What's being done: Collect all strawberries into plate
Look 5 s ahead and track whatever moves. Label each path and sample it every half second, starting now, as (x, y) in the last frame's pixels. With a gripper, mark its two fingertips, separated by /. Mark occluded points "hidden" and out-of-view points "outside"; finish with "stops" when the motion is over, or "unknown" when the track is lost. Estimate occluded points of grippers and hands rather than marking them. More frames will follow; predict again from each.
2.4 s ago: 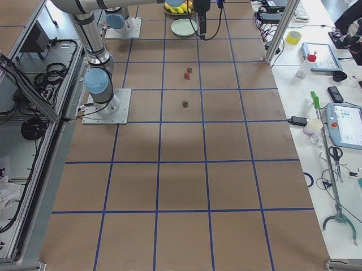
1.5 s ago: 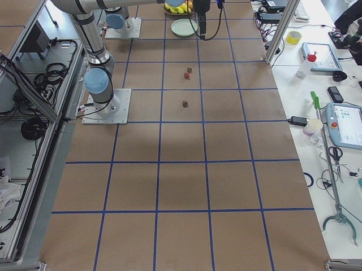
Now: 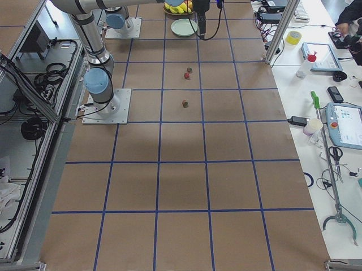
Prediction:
dark red strawberry: (189, 70) (189, 70) (189, 70) (189, 70) (189, 70) (189, 70) (189, 70) (189, 70) (189, 69) (191, 61) (187, 56)
robot's right gripper: (201, 28)/(202, 39) (201, 29)/(202, 39) (200, 34)/(202, 45) (194, 50)/(195, 60) (186, 58)/(185, 67) (190, 59)/(189, 68) (192, 63)/(190, 71) (189, 65)/(188, 72) (188, 68)/(187, 72) (190, 62)/(190, 65) (185, 50)/(184, 53)

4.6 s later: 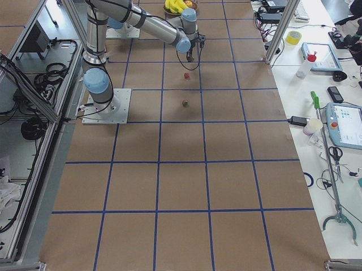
dark red strawberry: (191, 59) (187, 55) (182, 51) (180, 49) hidden hidden hidden hidden hidden hidden hidden
bright red strawberry: (187, 76) (187, 76) (187, 76) (187, 76) (187, 76) (187, 75) (187, 74) (187, 74) (185, 65) (182, 54) hidden
robot's right gripper: (190, 59)/(189, 62) (184, 49)/(183, 52) (182, 47)/(181, 51) (183, 46)/(181, 54) (190, 58)/(187, 67) (190, 69)/(187, 78) (188, 73)/(186, 80) (188, 72)/(187, 76) (184, 56)/(182, 59) (183, 50)/(181, 54) (186, 52)/(183, 60)

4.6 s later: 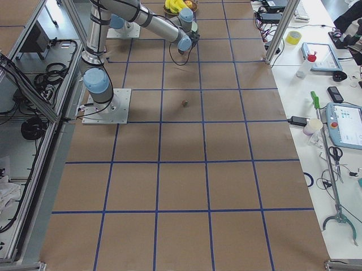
strawberry with green top: (185, 103) (185, 103) (185, 103) (185, 103) (185, 103) (185, 103) (185, 103) (185, 98) (186, 84) (186, 70) (186, 56)
robot's right gripper: (184, 50)/(182, 54) (187, 53)/(185, 61) (192, 66)/(190, 75) (186, 82)/(185, 92) (185, 94)/(184, 105) (185, 97)/(184, 107) (185, 100)/(184, 105) (186, 95)/(185, 99) (187, 66)/(186, 69) (190, 47)/(188, 50) (187, 45)/(186, 49)

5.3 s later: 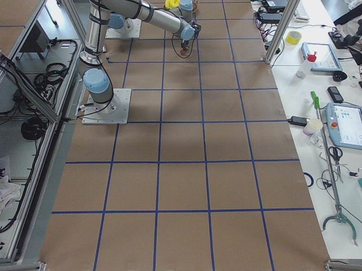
robot's left gripper: outside/(184, 4) outside/(183, 5) outside/(184, 4) (185, 0)/(186, 8) (189, 12)/(189, 19) (187, 25)/(187, 32) (188, 35)/(187, 41) (187, 42)/(186, 48) (186, 44)/(184, 50) stops
robot's right gripper: (187, 45)/(184, 51) (191, 36)/(188, 46) (202, 38)/(200, 49) (198, 29)/(198, 40) (195, 22)/(195, 33) stops

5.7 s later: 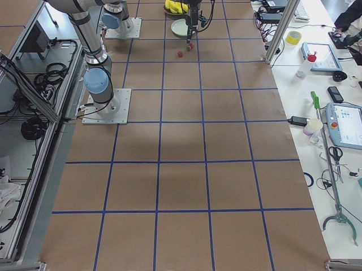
dark red strawberry: (191, 46) (191, 46) (191, 46) (191, 46) (191, 46) (193, 48) (194, 50) (196, 53) stops
strawberry with green top: (188, 49) (188, 49) (188, 49) (188, 49) (188, 49) (189, 48) (189, 47) (189, 46) (188, 38) (186, 30) (186, 24)
robot's left gripper: (188, 43)/(188, 44) (188, 43)/(188, 47) (190, 43)/(188, 49) (190, 45)/(187, 50) (190, 46)/(187, 51) (191, 46)/(187, 52) (189, 49)/(187, 51) (190, 47)/(189, 49) (194, 33)/(193, 35) (193, 21)/(192, 23) (184, 26)/(183, 28)

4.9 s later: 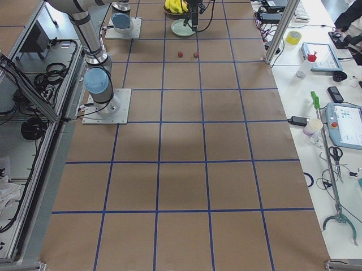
dark red strawberry: (196, 55) (196, 55) (196, 55) (196, 55) (196, 55) (196, 55) (196, 55) (196, 55) (198, 51) (200, 43) (202, 35)
robot's left gripper: (185, 25)/(184, 27) (185, 24)/(184, 27) (191, 20)/(189, 26) (197, 30)/(197, 35) (197, 41)/(200, 45) (193, 48)/(199, 53) (192, 50)/(198, 55) (192, 52)/(197, 57) (192, 54)/(196, 57) (196, 51)/(198, 53) (201, 37)/(202, 39)

